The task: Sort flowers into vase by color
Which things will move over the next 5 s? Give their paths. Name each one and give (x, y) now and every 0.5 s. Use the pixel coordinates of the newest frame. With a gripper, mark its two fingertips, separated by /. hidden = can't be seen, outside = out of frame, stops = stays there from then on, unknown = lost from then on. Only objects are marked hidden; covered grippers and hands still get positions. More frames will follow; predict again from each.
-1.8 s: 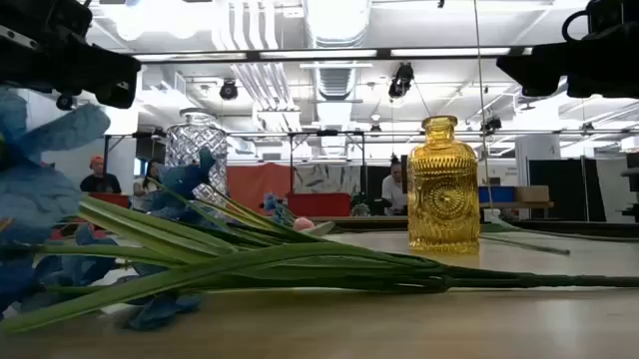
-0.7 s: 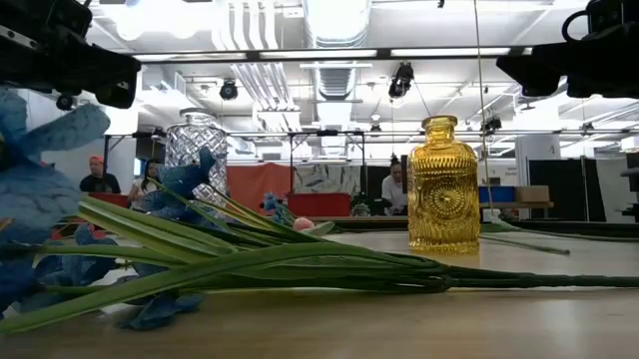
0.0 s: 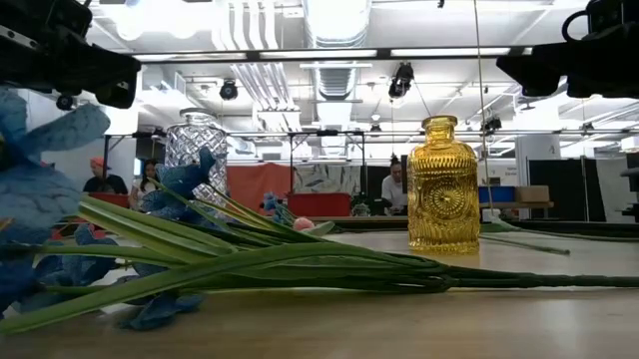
pink tulip: (485, 237) (485, 237) (485, 237) (485, 237) (485, 237) (485, 237) (485, 237) (485, 237) (485, 237) (474, 226) (437, 135)
robot's left gripper: (136, 66)/(136, 66) (137, 64)/(137, 64) outside (170, 17)/(170, 17) (198, 62)/(198, 62) (205, 51)/(205, 51) (209, 38)/(209, 38) (205, 17)/(205, 17) (210, 7)/(210, 7) (215, 15)/(215, 15) (218, 22)/(218, 22)
robot's right gripper: (530, 62)/(496, 73) (527, 64)/(494, 73) (490, 70)/(487, 111) (479, 74)/(483, 114) (477, 142)/(506, 154) (452, 146)/(483, 150) (451, 174)/(478, 177) (428, 213)/(453, 212) (441, 236)/(455, 234) (447, 233)/(448, 233) (403, 138)/(403, 138)

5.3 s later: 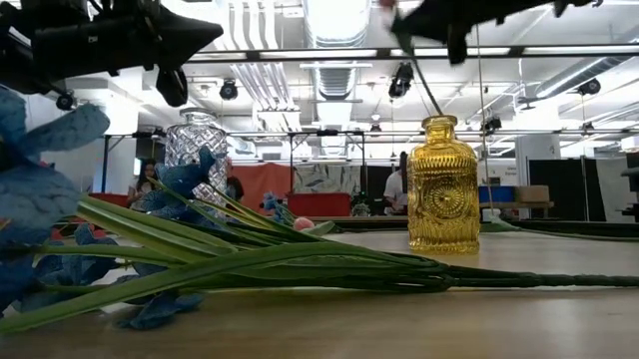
pink tulip: (412, 54) (432, 32) (433, 29) (429, 31) (427, 33) (429, 41) (433, 69) (433, 96) (432, 122) (433, 128) (433, 128)
robot's left gripper: (222, 30)/(222, 30) (226, 38)/(226, 38) (227, 42)/(227, 42) (227, 43)/(227, 43) (227, 43)/(227, 43) (227, 43)/(227, 43) (227, 43)/(227, 43) (227, 43)/(227, 43) (228, 44)/(228, 44) (244, 54)/(244, 54) (193, 70)/(193, 70)
robot's right gripper: (392, 30)/(392, 30) outside outside outside outside outside outside/(417, 19) (451, 8)/(451, 49) (487, 22)/(494, 57) (560, 100)/(567, 122) (597, 133)/(601, 149)

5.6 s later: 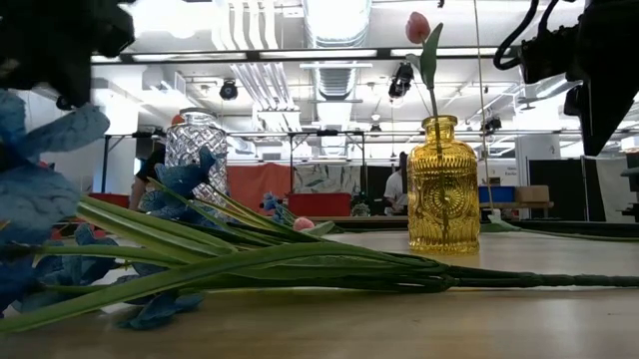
deep pink flower bunch: (62, 235) (62, 235) (52, 220) (41, 204) (60, 165) (122, 92) (184, 20) (227, 5) (218, 5) (203, 7) (205, 8)
robot's left gripper: (81, 108)/(81, 108) outside outside outside outside (29, 148)/(29, 148) outside outside outside outside outside
robot's right gripper: (607, 131)/(599, 149) (606, 131)/(599, 149) (608, 131)/(597, 150) (610, 131)/(596, 149) (608, 131)/(595, 149) (604, 130)/(591, 148) (590, 128)/(577, 146) (582, 128)/(571, 145) stops

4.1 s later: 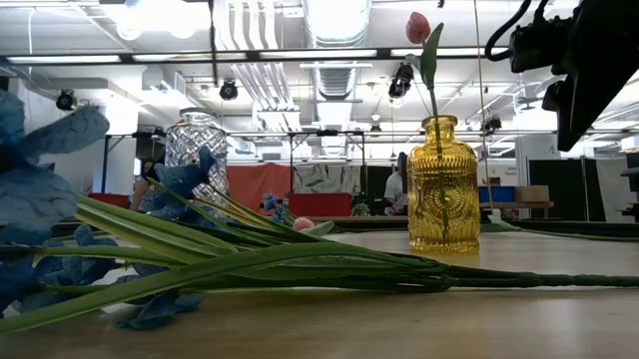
deep pink flower bunch: (211, 5) (202, 7) (206, 9) (211, 23) (206, 67) (205, 87) (205, 92) stops
robot's left gripper: outside outside outside outside (188, 12)/outside (137, 52)/(144, 36) (137, 57)/(144, 46) stops
robot's right gripper: (581, 128)/(569, 145) (580, 127)/(569, 145) (580, 127)/(569, 145) (579, 127)/(568, 145) (579, 128)/(571, 146) (525, 148)/(538, 156) (502, 183)/(521, 183) (498, 221)/(518, 220) (499, 225)/(516, 224) (494, 226)/(509, 225) (496, 235)/(504, 235)

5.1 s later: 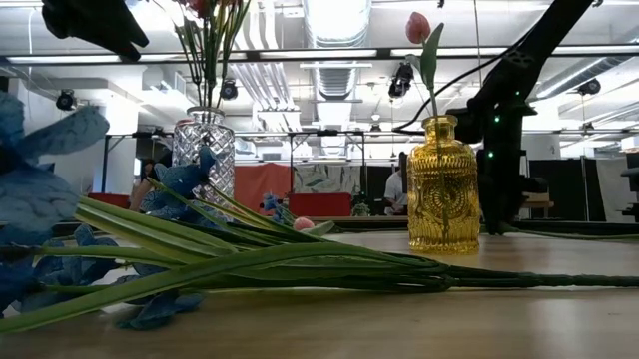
white tulip: (550, 232) (514, 200) (491, 97) (520, 18) (515, 6) (480, 17) (441, 30) (441, 34) (438, 66) (437, 82) (436, 99)
robot's left gripper: (139, 56)/(146, 45) (140, 55)/(147, 43) (139, 55)/(148, 43) (139, 55)/(148, 42) (142, 53)/(152, 39) (145, 50)/(155, 35) (144, 50)/(155, 35) (144, 50)/(155, 36) (144, 50)/(155, 36) (143, 56)/(155, 40) (94, 109)/(115, 106)
robot's right gripper: (496, 234)/(502, 234) (478, 194)/(479, 194) (460, 65)/(460, 66) outside outside outside outside outside outside/(416, 16) (441, 13)/(433, 42) (477, 7)/(472, 38)

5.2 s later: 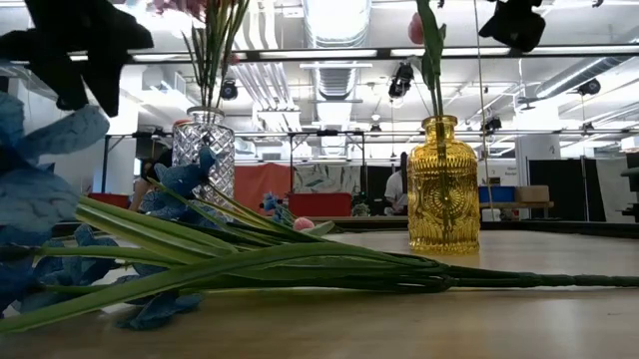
dark pink flower stem: hidden hidden hidden hidden hidden hidden hidden (168, 110) (186, 15) hidden hidden
robot's left gripper: (88, 115)/(112, 116) (106, 143)/(126, 148) (98, 169)/(119, 175) (98, 197)/(120, 203) (106, 215)/(127, 221) (112, 232)/(121, 235) (125, 225)/(125, 226) (148, 149)/(148, 149) (199, 11)/(199, 11) outside outside
robot's right gripper: (488, 1)/(483, 32) outside/(484, 30) outside/(484, 30) outside/(484, 30) outside/(484, 30) outside/(484, 30) outside/(484, 31) outside/(484, 30) outside/(480, 29) outside outside

